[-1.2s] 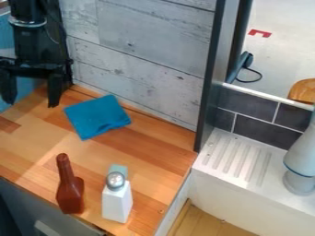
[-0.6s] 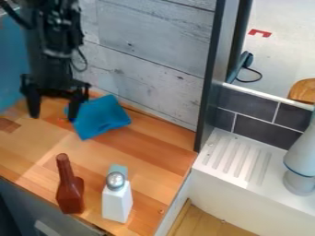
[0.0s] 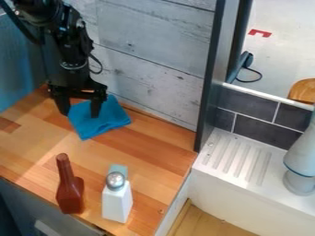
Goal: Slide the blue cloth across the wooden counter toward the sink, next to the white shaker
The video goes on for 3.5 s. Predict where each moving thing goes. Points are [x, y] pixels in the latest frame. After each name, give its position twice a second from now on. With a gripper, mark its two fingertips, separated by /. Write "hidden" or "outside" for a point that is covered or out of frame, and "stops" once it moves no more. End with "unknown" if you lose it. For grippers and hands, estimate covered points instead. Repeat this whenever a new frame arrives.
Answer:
blue cloth: [97, 117] [97, 117] [98, 119] [101, 122] [113, 136] [133, 148] [149, 156] [150, 157]
small pale teal block: [118, 174] [118, 174] [118, 174] [118, 174] [118, 174] [118, 176] [121, 183] [121, 183]
black robot gripper: [65, 115]/[94, 118] [72, 109]/[100, 112] [77, 115]/[103, 119] [82, 123]/[108, 128] [94, 137]/[119, 143] [113, 148]/[137, 156] [128, 156]/[153, 166] [130, 145]/[156, 155]

